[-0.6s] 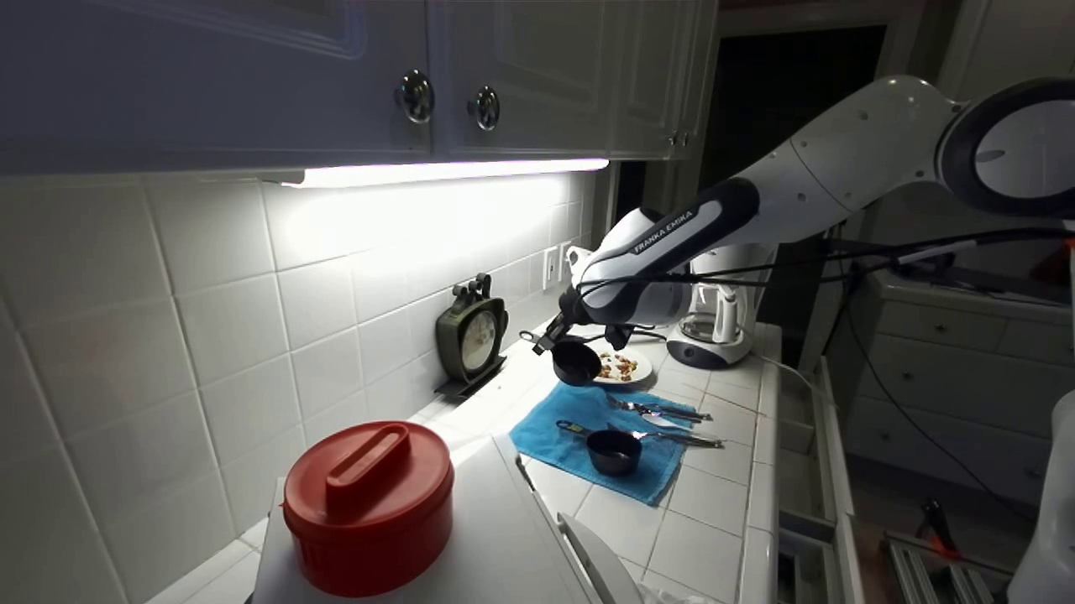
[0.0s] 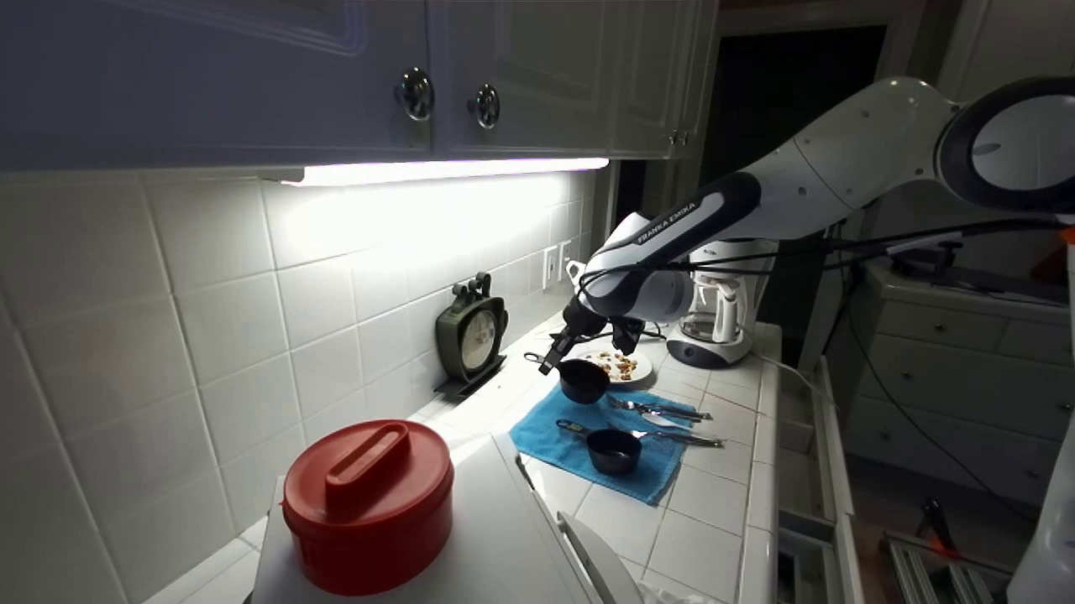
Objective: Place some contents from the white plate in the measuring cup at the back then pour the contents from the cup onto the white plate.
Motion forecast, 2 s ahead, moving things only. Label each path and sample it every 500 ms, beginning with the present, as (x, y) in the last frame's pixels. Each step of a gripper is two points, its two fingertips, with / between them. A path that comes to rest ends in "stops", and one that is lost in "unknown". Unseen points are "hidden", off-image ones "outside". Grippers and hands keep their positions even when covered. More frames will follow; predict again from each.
gripper: (548, 368)/(544, 373) (548, 374)/(544, 381) (561, 360)/(549, 376) (591, 339)/(578, 360) (596, 333)/(583, 352)

